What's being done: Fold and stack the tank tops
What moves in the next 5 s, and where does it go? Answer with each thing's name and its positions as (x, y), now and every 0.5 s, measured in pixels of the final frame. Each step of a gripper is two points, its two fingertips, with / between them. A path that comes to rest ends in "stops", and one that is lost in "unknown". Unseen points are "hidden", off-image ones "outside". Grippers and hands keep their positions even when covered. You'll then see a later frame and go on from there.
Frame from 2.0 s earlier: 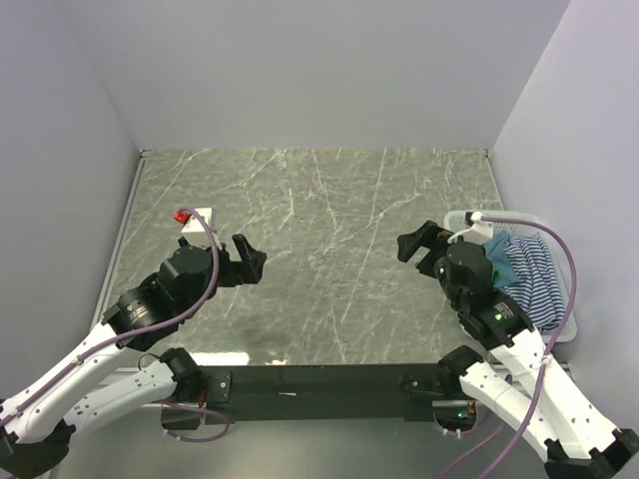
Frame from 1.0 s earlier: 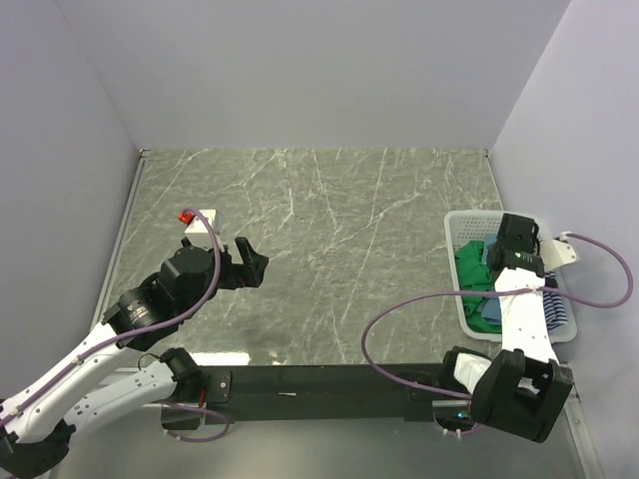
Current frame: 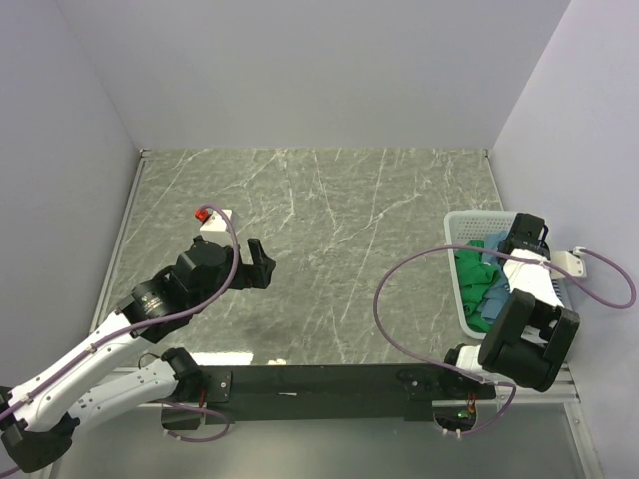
blue and white striped tank top: (532, 279) (522, 276) (511, 276) (499, 275) stops
robot's right gripper: (523, 278)/(523, 278) (547, 243)/(547, 243) (486, 247)/(494, 261) (519, 251)/(529, 274) (508, 261)/(508, 261) (548, 198)/(548, 198) (516, 184)/(524, 196) (498, 258)/(507, 275) (502, 267)/(502, 267) (524, 242)/(536, 270) (515, 267)/(515, 267)

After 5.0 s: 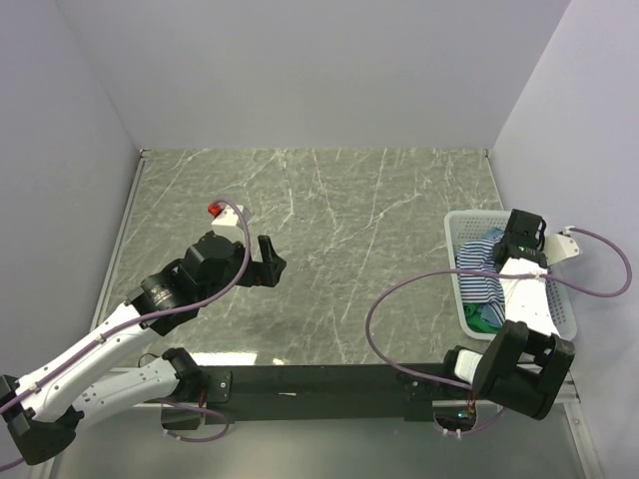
blue and white striped tank top: (495, 276) (471, 237) (351, 218) (303, 238) (297, 244) (297, 244) (295, 244) (292, 244) (292, 243) (292, 207) (295, 177)
robot's left gripper: (250, 258)/(284, 262) (245, 251)/(279, 253) (217, 235)/(251, 227) (237, 287)/(265, 276) (213, 287)/(234, 269) (216, 288)/(234, 272) (220, 278)/(228, 271) (224, 273)/(224, 273) (210, 228)/(210, 228) (169, 154)/(169, 154) (196, 69)/(196, 69)
robot's right gripper: (516, 267)/(516, 267) (496, 175)/(496, 175) (366, 139)/(366, 139) (341, 237)/(361, 242) (316, 290)/(329, 292) (303, 290)/(316, 294) (295, 284)/(308, 288) (309, 284)/(309, 284) (367, 260)/(367, 260) (402, 169)/(402, 169) (376, 71)/(376, 71)

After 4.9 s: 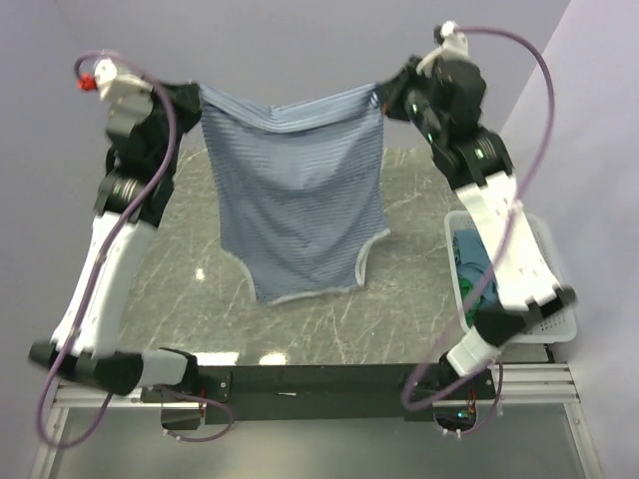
blue and white striped tank top: (296, 190) (295, 92) (298, 176) (307, 225) (308, 226) (308, 226) (308, 226) (315, 226) (320, 247) (319, 252) (319, 252)
robot's left gripper: (194, 84)/(194, 84) (190, 51)/(190, 51) (220, 255)/(225, 250) (215, 251)/(227, 239) (184, 183)/(196, 172) (180, 178)/(192, 167) (183, 185)/(194, 175) (198, 211)/(206, 203) (229, 249)/(236, 240) (225, 250)/(232, 242) (227, 244)/(234, 237)
robot's right gripper: (378, 86)/(378, 86) (393, 69)/(393, 69) (388, 274)/(393, 275) (358, 273)/(369, 274) (239, 289)/(246, 288) (232, 291)/(240, 289) (230, 292)/(238, 291) (263, 306)/(263, 306) (292, 347)/(292, 347) (285, 354)/(285, 354) (283, 353)/(283, 353)

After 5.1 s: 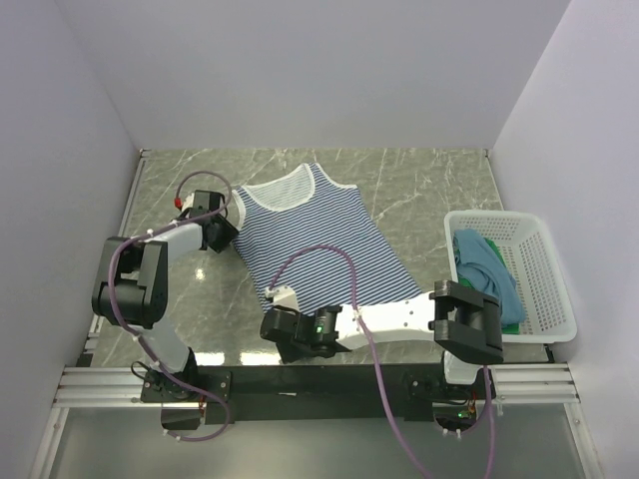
blue and white striped tank top: (319, 252) (315, 257) (306, 266) (315, 266) (318, 265) (318, 265) (315, 268) (303, 274) (297, 276) stops
robot's left gripper: (228, 244)/(235, 236) (227, 241)/(227, 241) (218, 229)/(218, 229) (256, 213)/(256, 213) (278, 209)/(278, 209) (275, 210)/(284, 205) (256, 221)/(258, 219) (246, 206)/(250, 203) (246, 155)/(260, 147) (296, 234)/(306, 231) (314, 298)/(324, 297)
robot's right gripper: (282, 352)/(282, 352) (281, 357)/(281, 357) (262, 356)/(262, 356) (304, 337)/(304, 337) (324, 336)/(324, 336) (336, 333)/(345, 332) (315, 337)/(323, 334) (255, 352)/(263, 349) (298, 265)/(310, 266) (352, 221)/(362, 224) (349, 224)/(358, 227)

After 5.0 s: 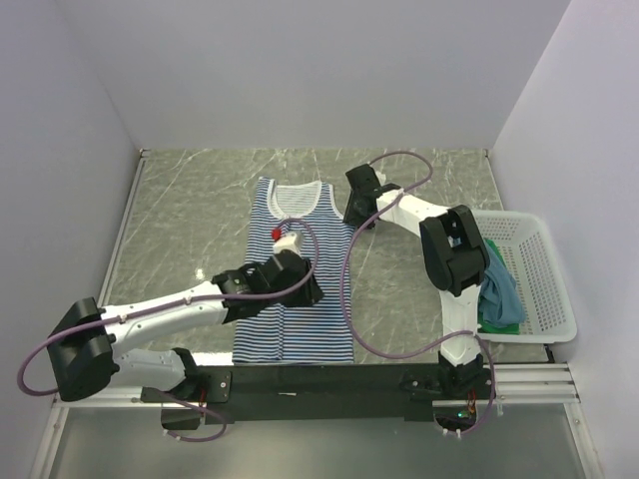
blue and white striped tank top: (297, 276) (301, 275) (307, 273) stops
robot's left gripper: (313, 295)/(323, 295) (338, 331)/(347, 332) (350, 344)/(360, 346) (348, 354)/(357, 357) (353, 357)/(353, 357) (336, 350)/(336, 350) (301, 346)/(301, 346) (284, 348)/(284, 348) (281, 348)/(281, 348) (280, 349)/(280, 349) (269, 347)/(279, 343)
robot's right gripper: (349, 223)/(357, 226) (356, 226)/(356, 226) (369, 228)/(369, 228) (369, 228)/(369, 228) (378, 232)/(378, 232) (379, 230)/(379, 230) (344, 216)/(344, 216) (330, 216)/(330, 216) (325, 214)/(325, 214) (317, 212)/(319, 212) (317, 212)/(324, 214)

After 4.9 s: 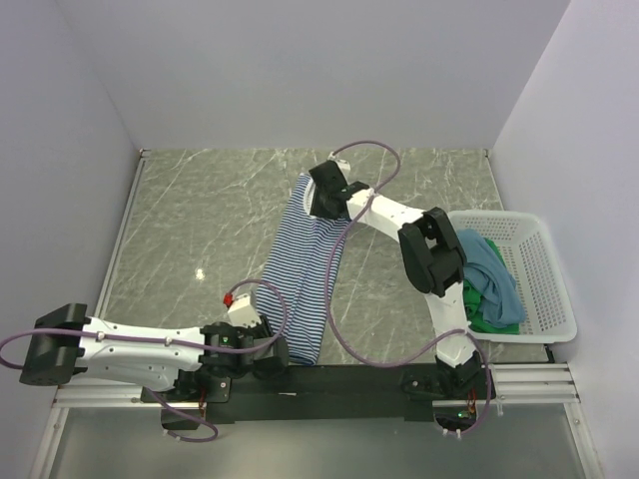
blue and white striped tank top: (305, 270) (305, 270) (303, 265) (320, 242) (324, 237) (324, 237) stops
robot's left gripper: (269, 349)/(279, 345) (277, 330)/(278, 330) (291, 322)/(291, 322) (322, 293)/(322, 293) (331, 285)/(331, 285) (293, 300)/(298, 298) (276, 303)/(286, 300) (271, 305)/(286, 300) (279, 303)/(289, 300) (287, 302)/(291, 301) (300, 308)/(302, 307)
robot's right gripper: (315, 212)/(322, 213) (317, 218)/(322, 220) (317, 223)/(320, 224) (327, 196)/(333, 199) (342, 184)/(353, 188) (346, 286)/(353, 287) (351, 306)/(352, 306) (352, 307)/(359, 307) (358, 314)/(367, 315) stops

